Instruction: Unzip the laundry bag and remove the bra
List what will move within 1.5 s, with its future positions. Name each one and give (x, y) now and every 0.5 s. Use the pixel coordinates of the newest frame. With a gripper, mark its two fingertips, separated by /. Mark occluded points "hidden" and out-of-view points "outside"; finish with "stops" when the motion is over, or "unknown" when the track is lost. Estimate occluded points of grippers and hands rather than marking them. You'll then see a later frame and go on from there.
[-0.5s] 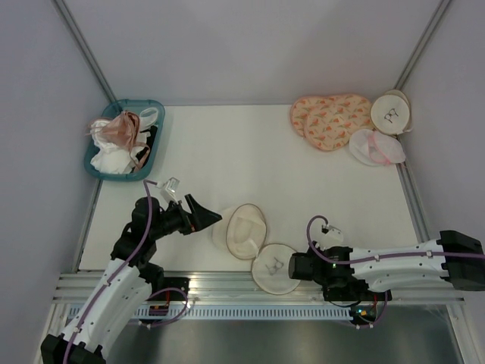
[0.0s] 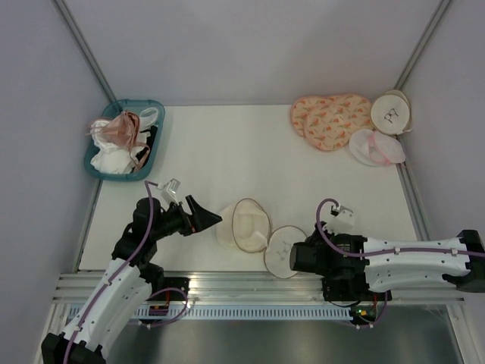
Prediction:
round cream mesh laundry bag: (261, 237) (267, 218) hidden (260, 196)
robot's left gripper: (208, 222)/(221, 218) (207, 220)/(219, 217) (198, 221)/(211, 217) (198, 222)/(211, 217)
robot's right gripper: (308, 239)/(308, 239) (302, 177)/(302, 177) (254, 190)/(254, 190) (245, 188)/(270, 178)

